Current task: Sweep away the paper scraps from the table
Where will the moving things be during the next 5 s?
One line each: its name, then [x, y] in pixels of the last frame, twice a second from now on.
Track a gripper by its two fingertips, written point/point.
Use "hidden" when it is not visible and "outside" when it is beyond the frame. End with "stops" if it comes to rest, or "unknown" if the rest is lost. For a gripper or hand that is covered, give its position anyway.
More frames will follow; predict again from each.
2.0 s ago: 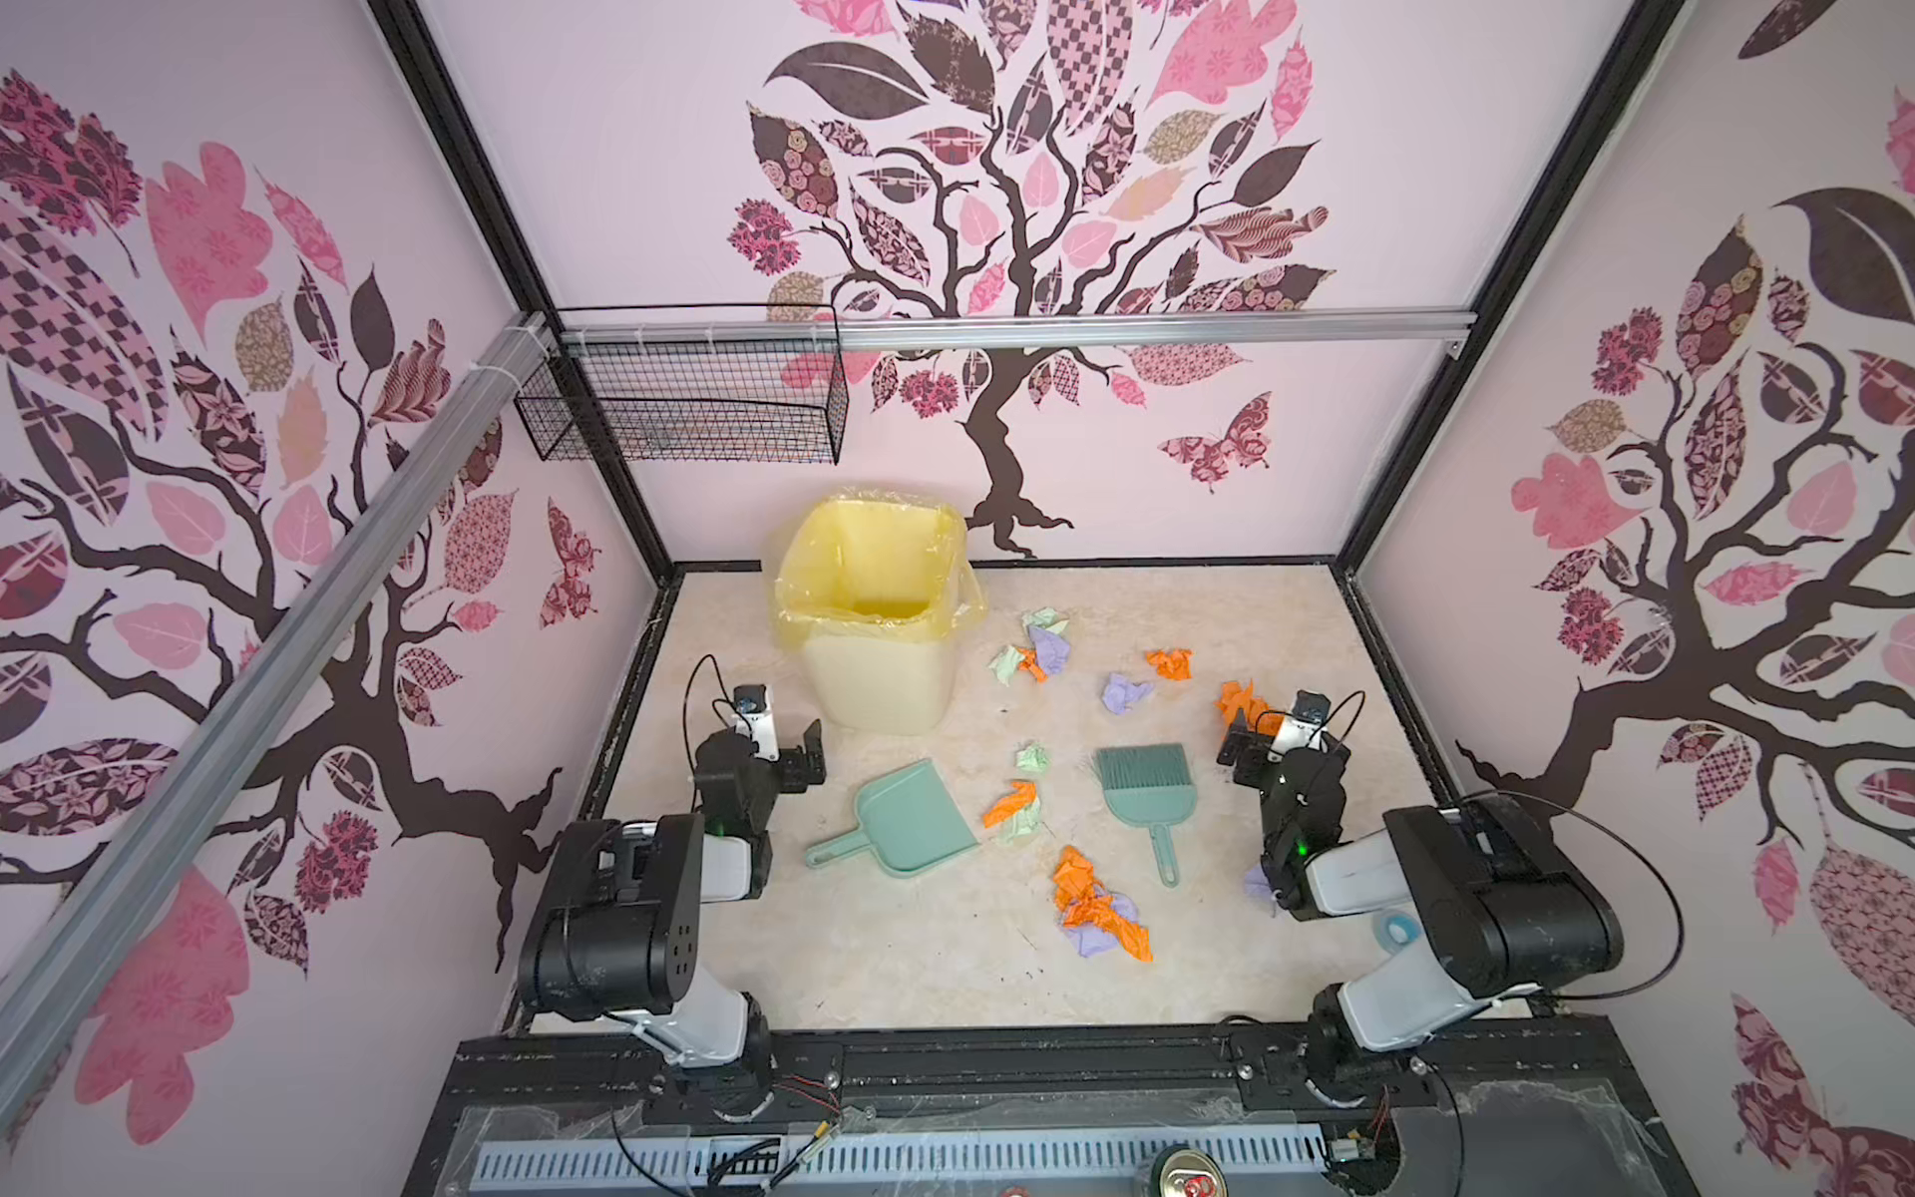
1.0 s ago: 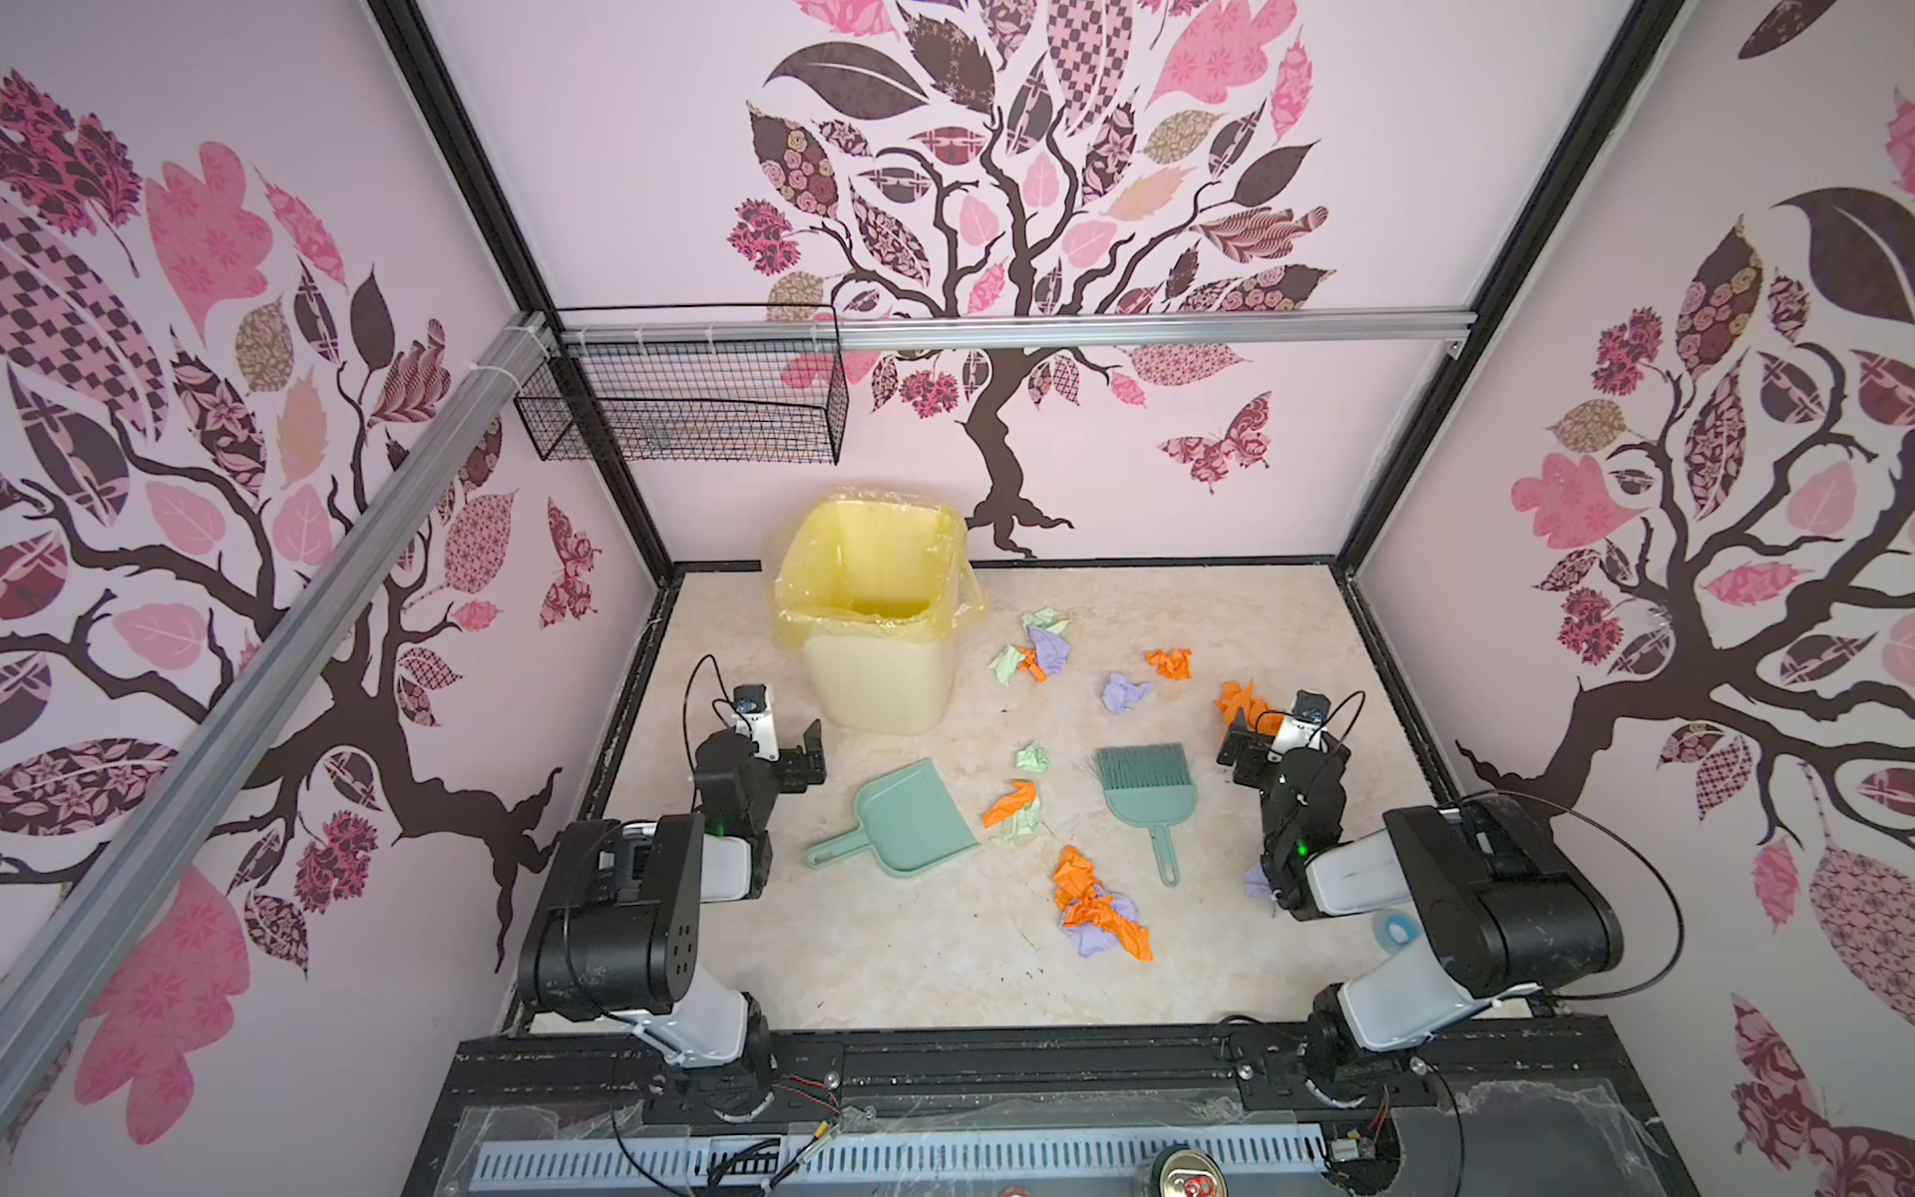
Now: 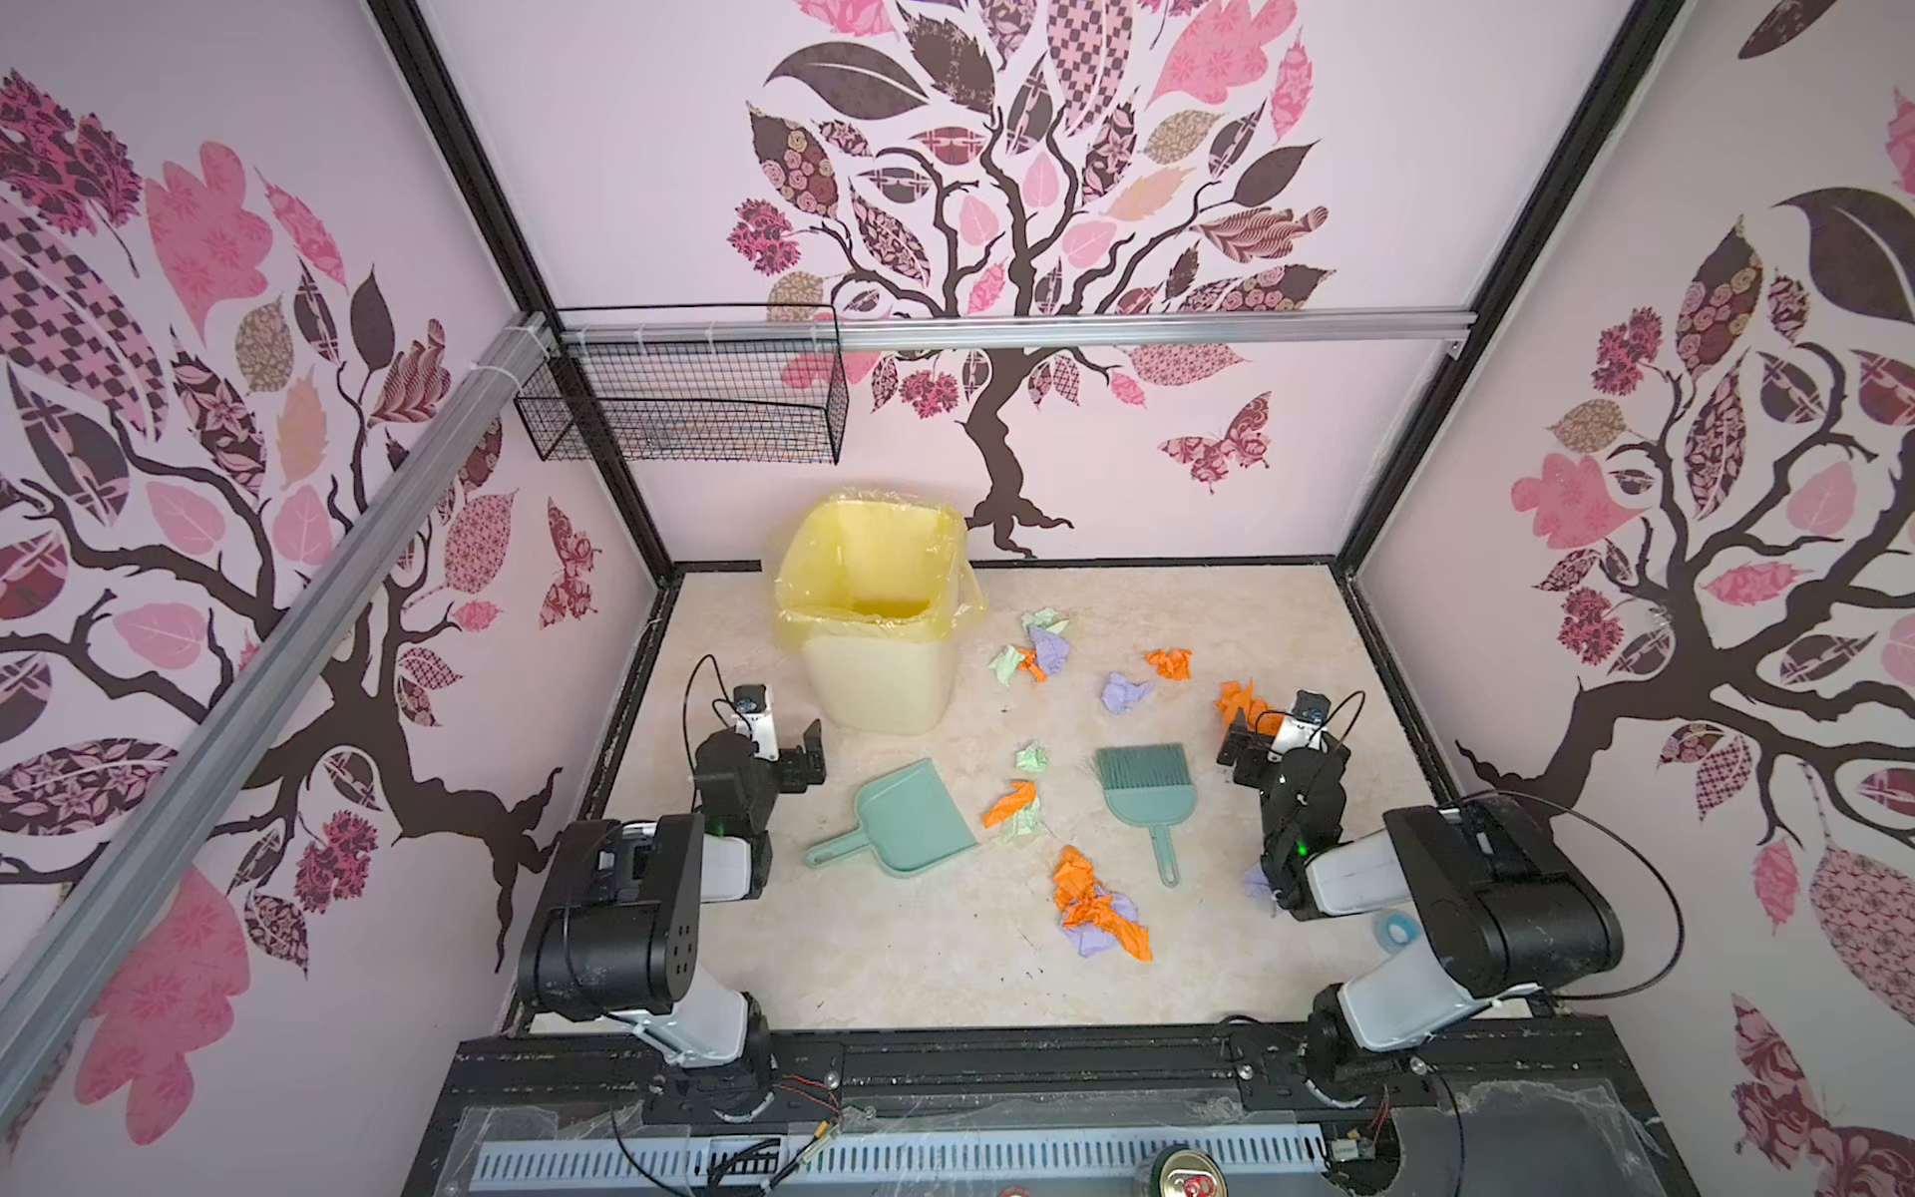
teal hand brush: [1149, 796] [1149, 796] [1149, 796] [1149, 796] [1149, 796] [1146, 796] [1144, 801] [1161, 781] [1128, 763] [1065, 748] [1056, 741]
robot's left gripper: [747, 724]/[815, 722] [728, 717]/[798, 710] [714, 702]/[791, 707] [733, 736]/[808, 747] [742, 744]/[813, 754] [742, 747]/[814, 757] [754, 749]/[823, 763] [848, 731]/[898, 774] [969, 763]/[998, 783] [1016, 754]/[1045, 775] [1025, 756]/[1049, 769]
robot's right gripper: [1241, 712]/[1314, 725] [1250, 697]/[1326, 713] [1217, 713]/[1288, 729] [1166, 821]/[1219, 826] [1142, 850]/[1195, 850] [1130, 836]/[1160, 834] [1137, 839]/[1151, 838] [1164, 830]/[1179, 829] [1139, 813]/[1154, 810] [1082, 803]/[1097, 798] [1069, 804]/[1084, 798]

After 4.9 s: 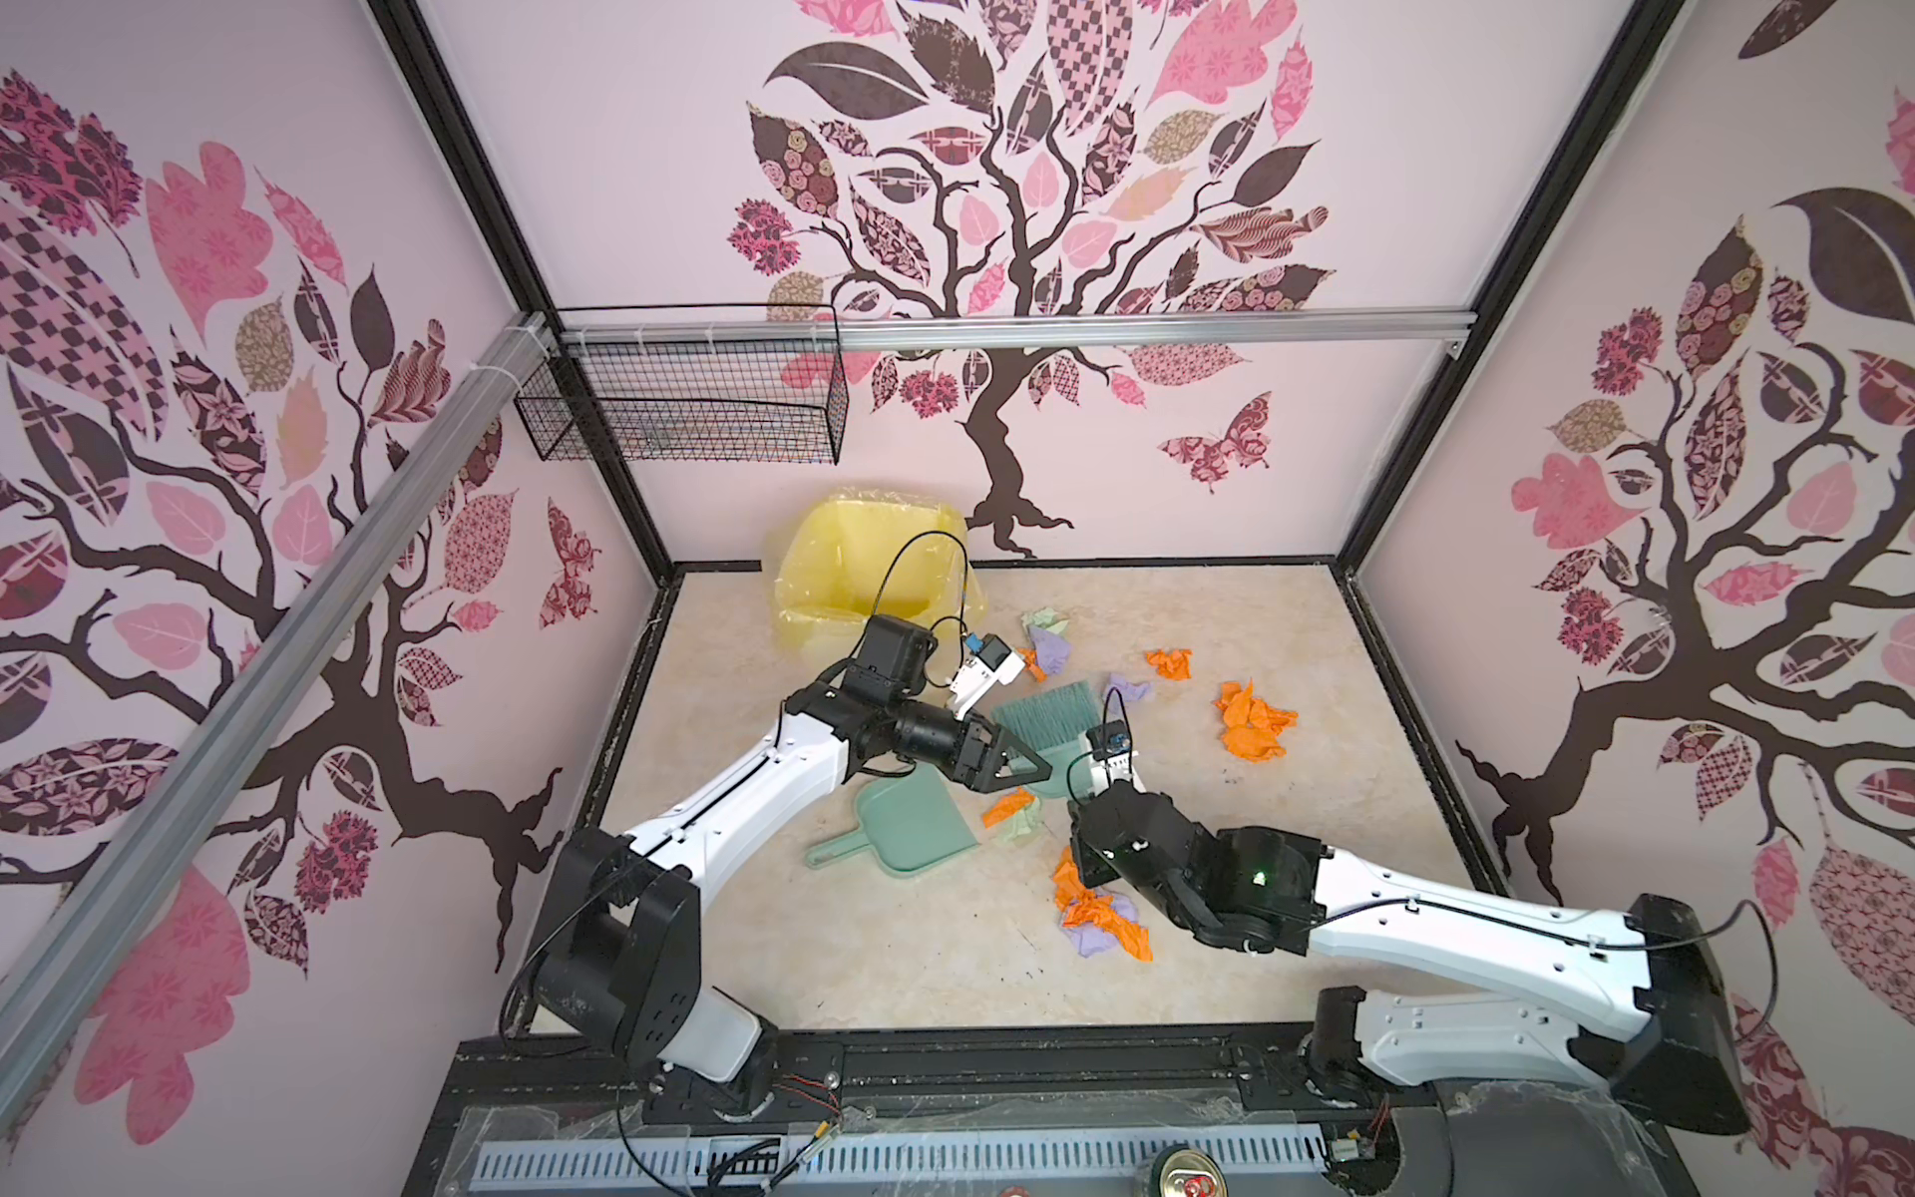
teal hand brush: [1056, 742] [1052, 732] [1051, 711] [1052, 677] [1055, 650] stops
robot's left gripper: [1022, 756]/[1048, 771] [1034, 764]/[1046, 770] [1041, 775]/[1044, 777] [1037, 743]/[1038, 744] [1047, 684]/[1049, 684] stops
robot's right gripper: [1070, 805]/[1085, 799] [1061, 798]/[1076, 792] [1061, 805]/[1076, 800] [1127, 835]/[1152, 814] [1130, 813]/[1149, 784] [1130, 756]/[1146, 736] [1092, 729]/[1100, 712] [1079, 721]/[1082, 709] [1096, 720]/[1099, 706] [1075, 718]/[1076, 709] [1079, 710]/[1079, 707]

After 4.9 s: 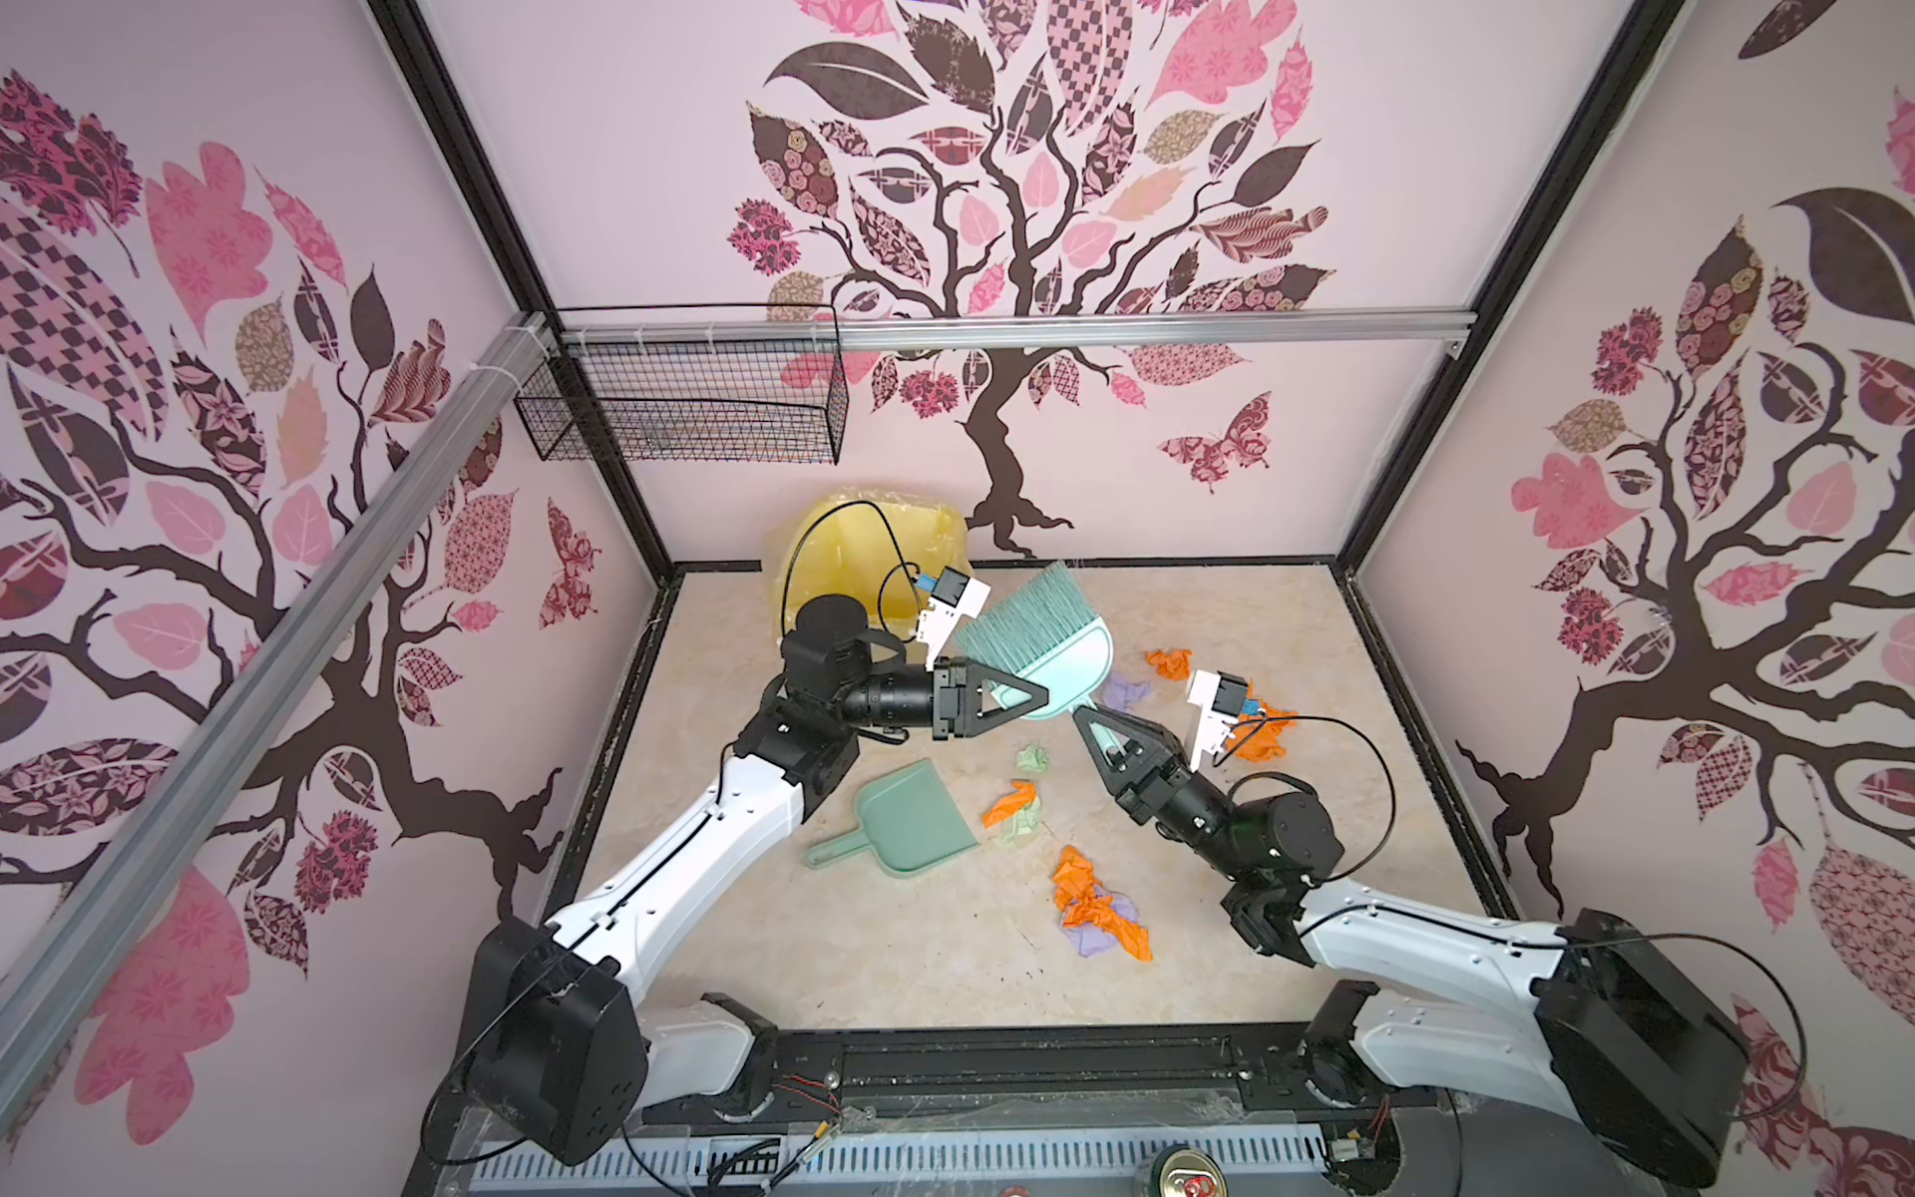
teal hand brush: [1050, 649] [1048, 647] [1065, 666] [1117, 703] [1138, 734] [1131, 750] stops
robot's left gripper: [1045, 694]/[1046, 695] [1045, 692]/[1046, 694] [1030, 709]/[1045, 722] [918, 743]/[957, 806] [802, 792]/[837, 859] [824, 824]/[851, 888] [831, 820]/[853, 872] [841, 843]/[855, 879] [843, 849]/[849, 866] [849, 844]/[856, 862] [873, 841]/[881, 857]
robot's right gripper: [1080, 712]/[1080, 707] [1081, 709]/[1081, 706] [1091, 715]/[1092, 714] [1160, 735]/[1164, 735] [1156, 783]/[1161, 783] stops

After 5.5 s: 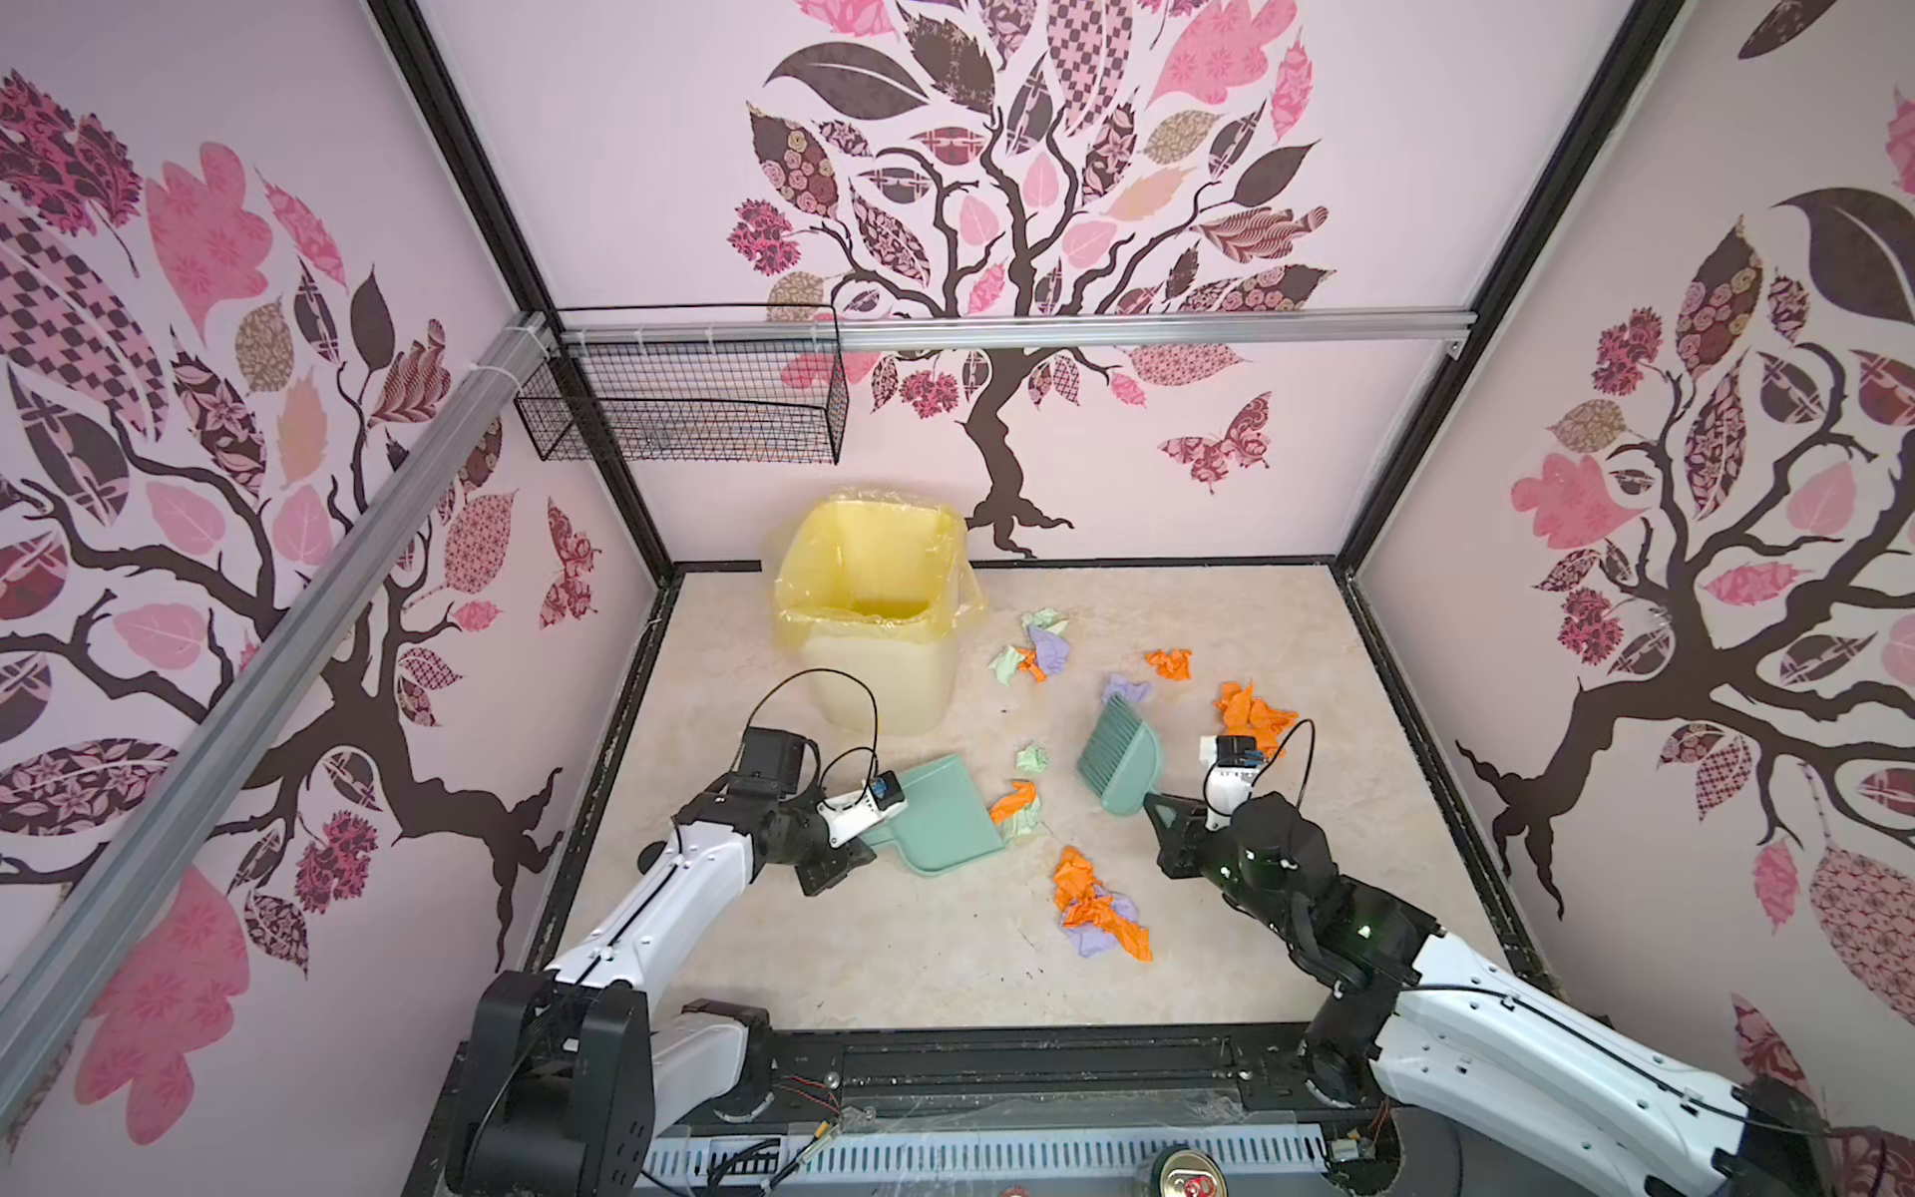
teal hand brush: [1125, 760] [1130, 703] [1086, 620] [1049, 585] [1040, 616] [1032, 660] [1022, 715] [1012, 732] [1002, 739] [1051, 756] [1098, 742]
teal dustpan: [930, 814] [922, 836] [922, 846] [925, 852] [925, 857] stops
small orange paper scrap: [1032, 667] [1032, 667] [1032, 667] [1032, 667] [1028, 667] [1000, 701] [969, 750] [961, 765] [957, 772] [964, 797] [967, 811]
crumpled purple paper scrap: [1050, 649] [1050, 649] [1050, 649] [1050, 649] [1050, 655] [1028, 700] hidden hidden hidden hidden hidden
light green paper scrap: [1005, 661] [1005, 661] [1005, 661] [1005, 661] [1005, 665] [989, 683] [984, 735] [980, 756] [976, 766] [985, 796] [994, 814]
small light green paper scrap: [1032, 757] [1032, 757] [1032, 757] [1032, 757] [1032, 757] [1032, 757] [1025, 769] hidden hidden hidden [1047, 829]
light green paper scrap: [1026, 817] [1026, 817] [1026, 817] [1026, 817] [1026, 817] [1026, 817] [1026, 819] [1025, 821] [1023, 823] [1019, 842] [1017, 856]
robot's left gripper: [862, 838]/[869, 856] [852, 857]/[857, 876] [848, 857]/[853, 876] [851, 869]/[856, 889] stops
robot's right gripper: [1145, 798]/[1150, 797] [1146, 754]/[1152, 753] [1098, 603]/[1102, 599] [1079, 582]/[1081, 578] [1074, 617]/[1075, 612] [1063, 660]/[1062, 655] [1058, 720]/[1057, 715] [1051, 700]/[1050, 694] [1023, 729]/[1021, 724] [1078, 793]/[1075, 787] [1114, 746]/[1114, 740]

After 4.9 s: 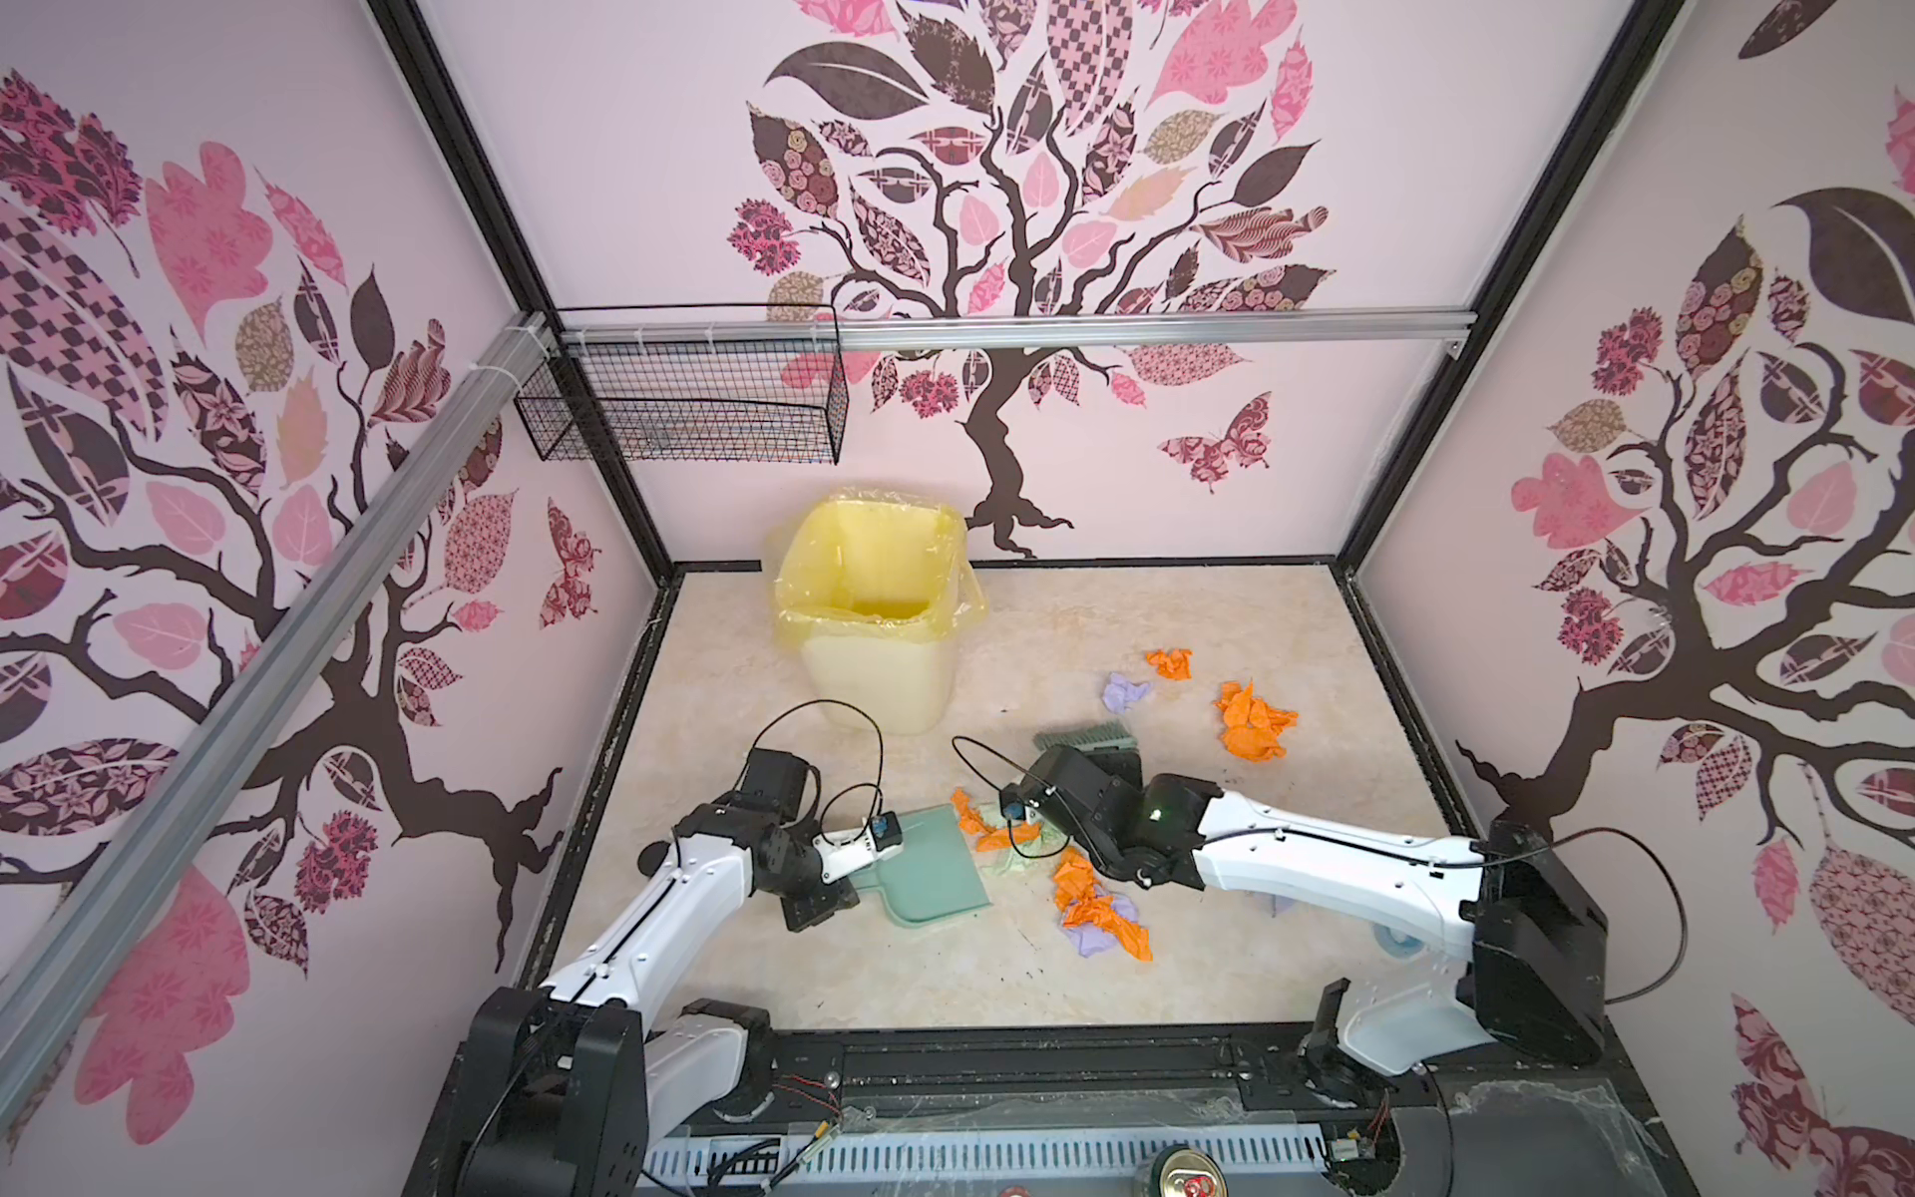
teal hand brush: [1089, 763] [1096, 771] [1114, 807] [1112, 812] [1087, 815] [1046, 820] [1022, 823] [1057, 791] [1084, 754] [1047, 779] [1031, 805]
teal dustpan: [916, 865] [917, 854] [926, 843] [926, 841] [930, 841] [940, 840] [947, 832] stops
oblong orange paper scrap: [1005, 838] [1008, 836] [1008, 835] [1008, 833] [996, 835] [963, 839] [937, 835] [941, 826] stops
small orange paper scrap: [967, 811] [969, 809] [976, 806] [978, 805] [978, 801] [964, 791] [938, 781] stops
crumpled purple paper scrap: hidden [1065, 808] [1075, 813] [1070, 814] [1044, 811] [1000, 813] [979, 825] [994, 822] [1008, 814] [1000, 821] [980, 826]
small light green paper scrap: hidden [1047, 814] [1050, 812] [1046, 809] hidden hidden hidden hidden [1029, 776] [1023, 778] hidden
light green paper scrap: [994, 814] [996, 814] [1003, 809] [1003, 808] [997, 809] [976, 808] [954, 800] stops
small light green paper scrap: [1044, 832] [1049, 829] [1053, 827] [1051, 826] [1036, 831] [1000, 837] [972, 829] stops
light green paper scrap: [1017, 856] [1017, 854] [1020, 851] [1020, 850] [1007, 855] [973, 861] [948, 852] stops
robot's left gripper: [845, 882]/[851, 901] [845, 872]/[850, 890] [853, 859]/[859, 877] [858, 852]/[864, 870] [851, 857]/[856, 876] [868, 849]/[872, 868] [874, 843]/[879, 861] stops
robot's right gripper: [1103, 765]/[1103, 759] [1142, 778]/[1145, 772] [1144, 802]/[1150, 799] [1141, 821]/[1147, 818] [1100, 810]/[1106, 807] [1046, 821]/[1052, 818] [1016, 832]/[1022, 829] [1060, 807]/[1066, 803] [1104, 745]/[1109, 742] [1045, 791]/[1049, 787] [1016, 812]/[1021, 809]

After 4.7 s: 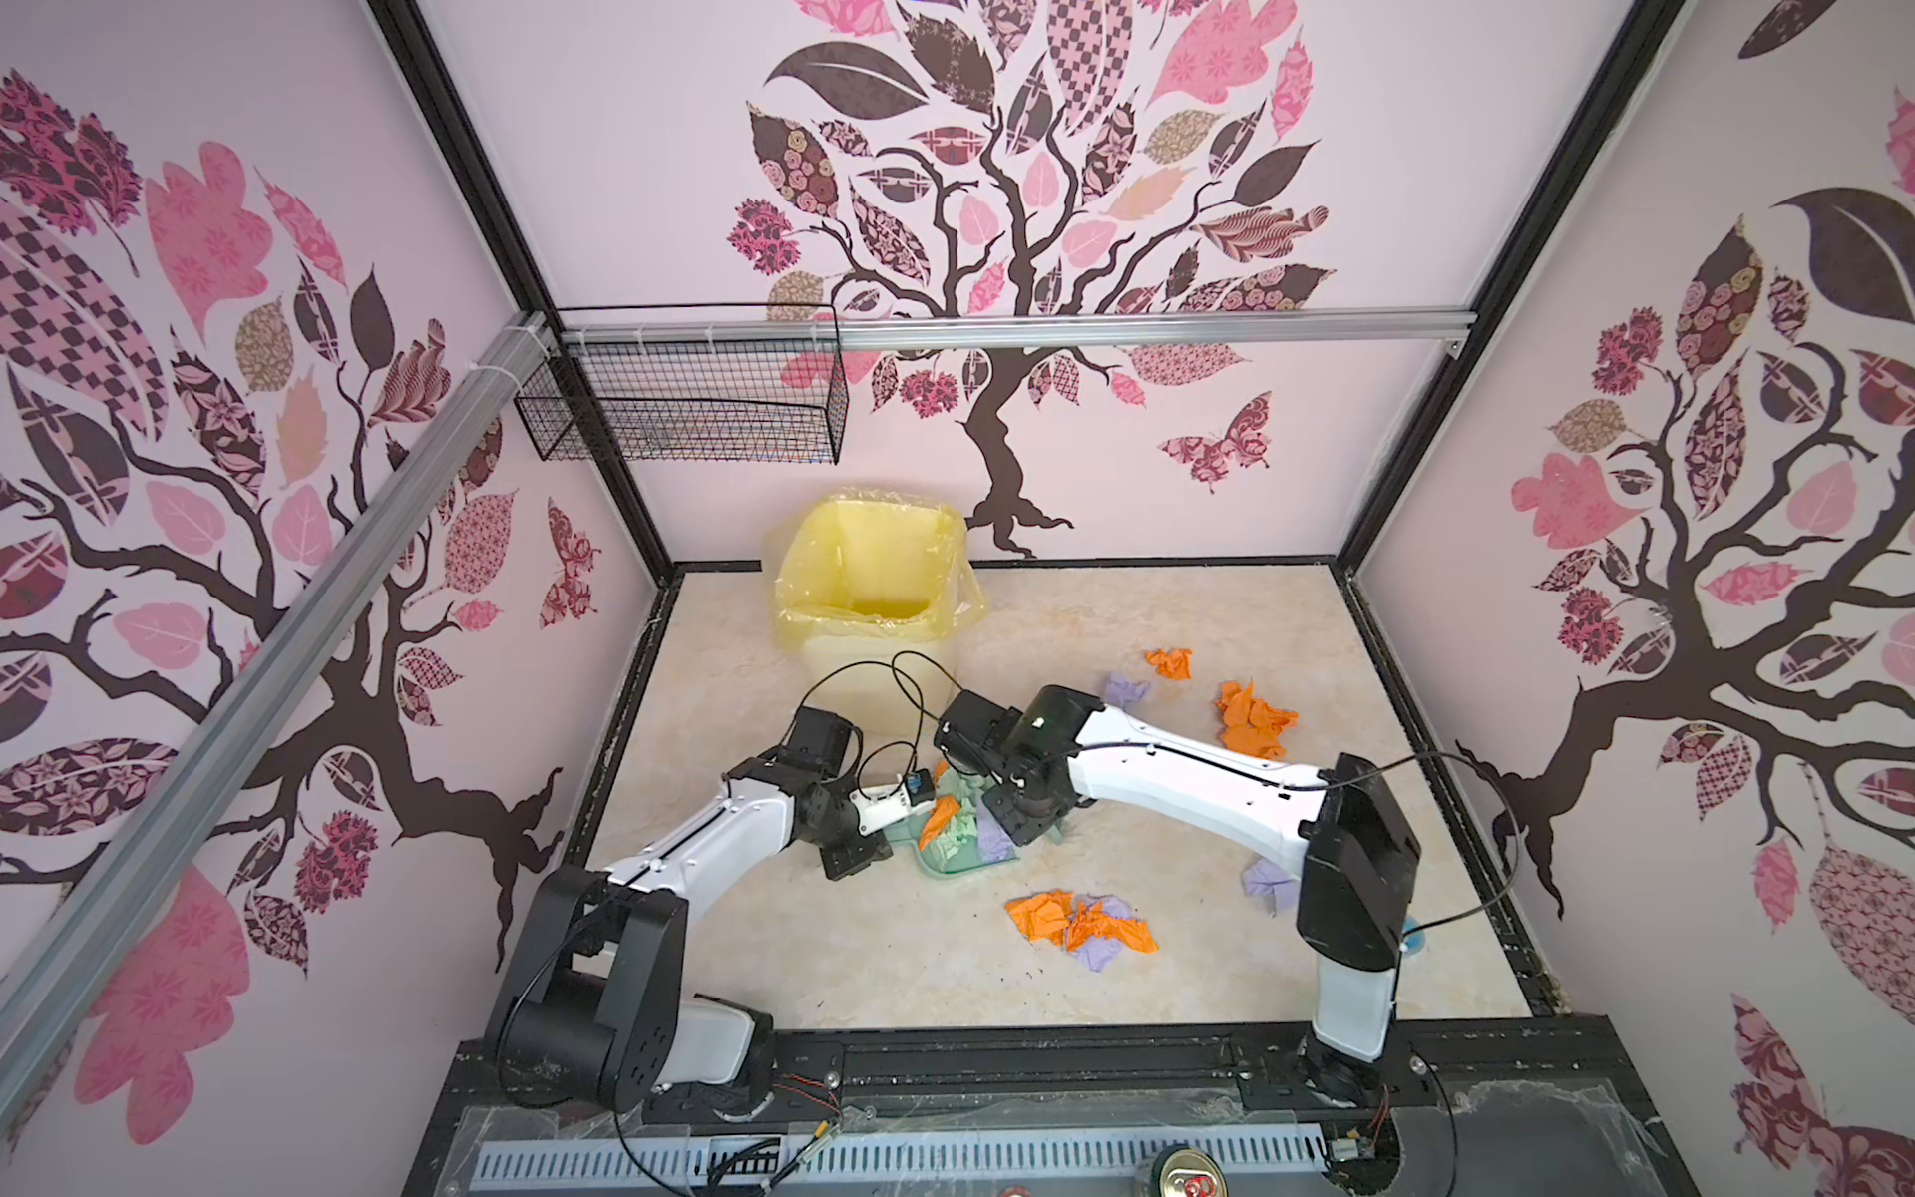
teal hand brush: [1029, 805] [1034, 805] [1065, 804] [1107, 797] [1181, 805] [1169, 811] [1161, 811] stops
teal dustpan: [952, 823] [955, 818] [967, 795] [976, 785] [981, 751] [966, 697] [918, 604] [860, 558] [841, 533] [823, 521] [805, 482]
oblong orange paper scrap: [937, 820] [935, 815] [952, 793] [955, 785] [956, 748] [939, 697] [891, 604] [835, 556] [823, 533] [892, 572] hidden
small orange paper scrap: [930, 778] [928, 773] [940, 748] [946, 743] [944, 706] [921, 655] [868, 566] [823, 525] [805, 479] [823, 473] [814, 449]
crumpled purple paper scrap: [990, 829] [974, 821] [999, 792] [990, 773] [990, 739] [975, 691] [924, 598] [868, 550] [856, 533] [907, 593] hidden
light green paper scrap: [954, 790] [952, 785] [964, 756] [970, 745] [971, 706] [945, 655] [892, 566] [845, 523] [835, 509] [835, 551] hidden
small light green paper scrap: [969, 820] [989, 823] [1015, 789] [1021, 775] [1026, 736] [1020, 691] [974, 599] [911, 563] [889, 557] [853, 557] hidden
light green paper scrap: [952, 841] [950, 839] [967, 817] [970, 809] [974, 775] [957, 729] [912, 631] [856, 587] [841, 566] [841, 563] hidden
robot's left gripper: [879, 835]/[885, 853] [881, 834]/[886, 852] [896, 814]/[902, 831] [902, 810]/[909, 828] [903, 775]/[911, 794] [878, 725]/[886, 746] [829, 633]/[838, 651] [747, 544]/[758, 562] [751, 540]/[758, 560] [747, 498]/[746, 519] [726, 461]/[721, 482]
robot's right gripper: [1033, 808]/[1037, 803] [1014, 816]/[1019, 812] [1062, 813]/[1067, 809] [1105, 791]/[1111, 788] [1181, 802]/[1188, 800] [1170, 815]/[1177, 813] [1165, 820]/[1171, 817] stops

